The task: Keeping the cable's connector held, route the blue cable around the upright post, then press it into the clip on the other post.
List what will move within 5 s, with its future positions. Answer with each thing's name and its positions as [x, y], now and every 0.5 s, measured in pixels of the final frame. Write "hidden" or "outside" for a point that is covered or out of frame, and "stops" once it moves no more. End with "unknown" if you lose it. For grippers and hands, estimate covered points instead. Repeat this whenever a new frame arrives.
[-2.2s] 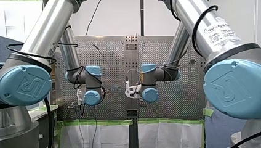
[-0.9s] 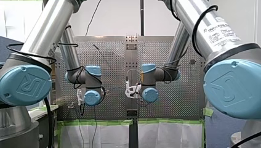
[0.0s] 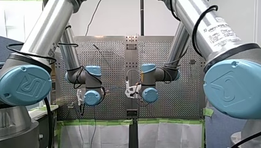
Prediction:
blue cable: [95, 119] [95, 119] [95, 119] [95, 119] [95, 119] [95, 119] [95, 119] [93, 121] [92, 122] [92, 119] [93, 113]
robot's left gripper: [103, 90] [103, 90] [103, 90] [103, 90] [103, 90] [103, 90] [103, 90] [100, 97] [100, 98] [100, 92] [98, 85]
robot's right gripper: [140, 87] [140, 87] [140, 87] [140, 87] [140, 87] [140, 87] [140, 87] [140, 95] [141, 103] [140, 98] [134, 79]

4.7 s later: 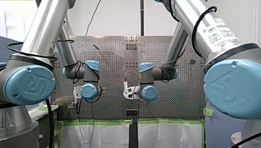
blue cable: [93, 117] [93, 110] [92, 102] [92, 94] [90, 88] [87, 84] [85, 82] [84, 83] [84, 84] [85, 86] [90, 92]
robot's left gripper: [99, 90] [99, 78] [96, 65] [94, 50] [91, 35] [90, 35] [87, 36] [83, 39] [85, 36] [86, 42] [87, 48]
robot's right gripper: [137, 90] [133, 72] [131, 57] [129, 49] [127, 42] [126, 32] [126, 30] [124, 35] [125, 41] [127, 45] [129, 51]

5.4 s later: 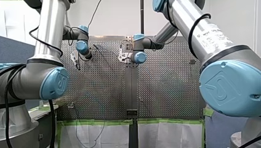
blue cable: [95, 96] [95, 96] [95, 97] [95, 97] [95, 96] [97, 94] [98, 91] [100, 89] stops
robot's left gripper: [90, 56] [90, 60] [93, 61] [93, 63] stops
robot's right gripper: [128, 58] [127, 69] [129, 79] [132, 89] [134, 101] [136, 114] [143, 127] [149, 133] [154, 140] [157, 133] [157, 127]

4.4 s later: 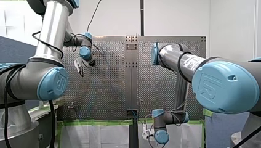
robot's left gripper: [94, 63] [93, 63] [93, 63] [92, 63] [92, 63] [92, 63] [92, 64] [91, 68] [90, 68] stops
robot's right gripper: [157, 133] [157, 129] [156, 117] [155, 105] [155, 96] [155, 103] [155, 106] stops

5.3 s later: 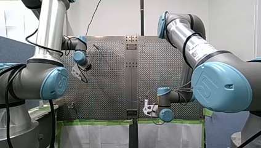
blue cable: [97, 90] [97, 90] [97, 90] [97, 89] [97, 90] [97, 88] [96, 86] [95, 84] [95, 82] [96, 82] [97, 83]
robot's left gripper: [89, 66] [89, 68] [90, 68] [90, 63] [90, 67] [89, 61] [86, 54] [85, 43] [84, 36] [87, 39] [92, 45]

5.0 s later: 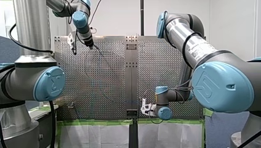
robot's left gripper: [92, 45] [93, 40] [91, 40] [89, 41] [88, 41] [89, 41] [96, 42] [107, 49] [110, 59] [104, 58] [102, 62]

